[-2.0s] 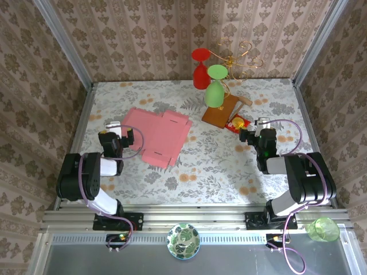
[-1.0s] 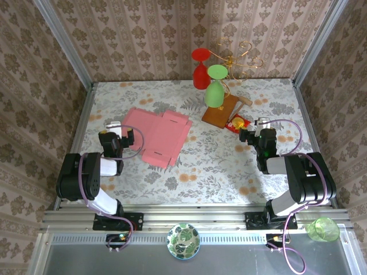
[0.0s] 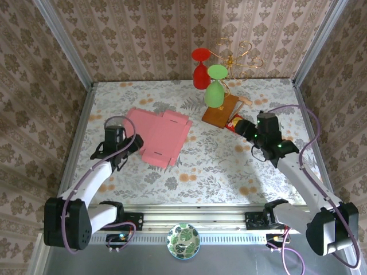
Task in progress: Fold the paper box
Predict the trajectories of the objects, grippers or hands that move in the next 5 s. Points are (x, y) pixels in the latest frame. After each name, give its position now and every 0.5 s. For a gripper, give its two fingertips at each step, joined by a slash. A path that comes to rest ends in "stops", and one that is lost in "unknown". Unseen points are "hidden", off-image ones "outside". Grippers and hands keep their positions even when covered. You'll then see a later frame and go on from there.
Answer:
pink and white paper box: (157, 135) (157, 135) (159, 134) (162, 133) (162, 133) (162, 133) (161, 133) (161, 133) (161, 132) (158, 129) (155, 126)
robot's left gripper: (130, 145)/(139, 139) (140, 159)/(147, 155) (143, 156)/(149, 152) (150, 142)/(150, 141) (145, 148)/(149, 145) (151, 151)/(155, 148) (152, 155)/(156, 151) (154, 153)/(158, 149) (158, 152)/(161, 149) (160, 150)/(160, 149) (158, 136)/(158, 136)
robot's right gripper: (239, 125)/(251, 132) (221, 142)/(231, 147) (219, 143)/(228, 148) (215, 141)/(223, 148) (203, 136)/(209, 145) (180, 135)/(185, 140) (181, 139)/(186, 144) (181, 139)/(186, 144) (182, 139)/(187, 143) (182, 137)/(189, 143) (194, 124)/(199, 134)

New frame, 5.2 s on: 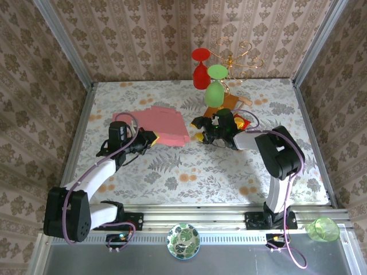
pink and white paper box: (154, 126) (154, 127) (158, 130) (162, 132) (166, 134) (171, 134) (179, 132) (187, 129) (190, 130) (185, 137) (181, 143)
red plastic wine glass: (201, 69) (201, 69) (201, 69) (203, 67) (207, 62) stops
green plastic wine glass: (216, 87) (216, 87) (216, 87) (216, 85) (216, 81) stops
robot's left gripper: (158, 136)/(158, 136) (158, 138)/(158, 138) (158, 138)/(158, 138) (137, 129)/(140, 123) (132, 131)/(135, 127) (136, 133)/(139, 128) (141, 131)/(144, 127) (158, 141)/(162, 138) (162, 135)/(166, 132) (136, 134)/(141, 130) (147, 147)/(152, 140)
robot's right gripper: (190, 124)/(195, 134) (182, 123)/(184, 130) (182, 127)/(183, 127) (193, 114)/(193, 114) (193, 120)/(193, 121) (197, 122)/(197, 123) (199, 121)/(199, 121) (202, 119)/(203, 120) (187, 113)/(187, 113) (176, 122)/(176, 122) (174, 125)/(174, 126)

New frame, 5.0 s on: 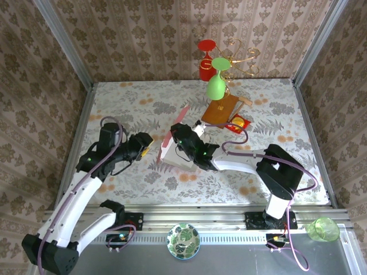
pink and white paper box: (181, 143) (181, 144) (182, 144) (183, 144) (185, 146) (189, 157) (193, 159) (195, 157) (197, 155) (201, 152) (201, 152)
robot's left gripper: (148, 147)/(152, 140) (148, 148)/(154, 146) (154, 147)/(164, 149) (155, 146)/(167, 153) (160, 148)/(161, 148) (160, 150)/(160, 150) (166, 147)/(166, 147) (165, 146)/(166, 146) (162, 134)/(169, 140) (163, 124)/(170, 120) (171, 131)/(179, 126)
robot's right gripper: (174, 125)/(175, 126) (177, 126)/(178, 126) (177, 126)/(177, 126) (177, 126)/(177, 127) (179, 124)/(182, 131) (193, 128)/(197, 138) (198, 125)/(200, 134) (200, 129)/(201, 132) (206, 131)/(206, 131) (205, 128)/(205, 128) (205, 127)/(205, 127)

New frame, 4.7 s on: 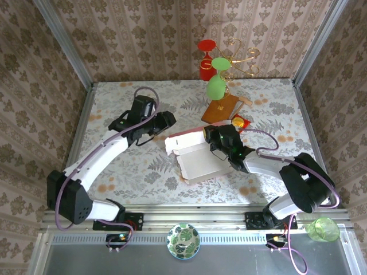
pink and white paper box: (201, 152) (201, 151) (205, 151) (203, 150) (204, 150) (205, 150) (206, 150) (207, 150) stops
robot's left gripper: (167, 125)/(174, 120) (173, 133)/(180, 128) (176, 135)/(183, 130) (171, 130)/(178, 124) (170, 123)/(178, 118) (179, 127)/(187, 123) (182, 129)/(190, 125) (172, 117)/(180, 112) (177, 118)/(185, 113) (179, 116)/(185, 112) (182, 121)/(187, 118)
robot's right gripper: (204, 128)/(204, 128) (206, 127)/(206, 127) (207, 125)/(207, 126) (210, 124)/(210, 124) (211, 125)/(211, 125) (213, 124)/(213, 124) (214, 123)/(214, 123) (219, 124)/(219, 124) (218, 120)/(218, 120) stops

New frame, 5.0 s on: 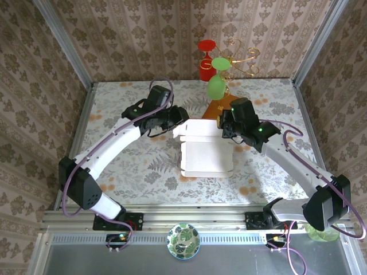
pink and white paper box: (207, 147) (206, 147) (208, 152) (208, 154) (208, 155) (208, 154) (209, 154) (210, 154) (212, 155) (213, 156) (215, 157)
robot's left gripper: (182, 121)/(187, 118) (186, 121)/(192, 118) (186, 126)/(187, 126) (173, 134)/(178, 131) (178, 159)/(182, 158) (177, 153)/(183, 151) (150, 138)/(151, 137) (173, 143)/(175, 143) (181, 143)/(184, 144) (182, 143)/(185, 145) (182, 146)/(187, 148)
robot's right gripper: (219, 120)/(219, 120) (218, 120)/(218, 121) (216, 126)/(216, 126) (214, 128)/(214, 129) stops

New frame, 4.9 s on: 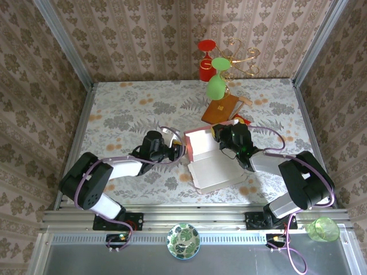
pink and white paper box: (215, 157) (216, 159) (215, 156) (214, 153) (213, 150) stops
robot's left gripper: (182, 145)/(187, 147) (182, 146)/(187, 149) (182, 147)/(187, 150) (180, 144)/(186, 147) (181, 142)/(188, 146) (182, 139)/(189, 143) (183, 138)/(187, 140) (184, 135)/(185, 135) (186, 136)/(187, 136) stops

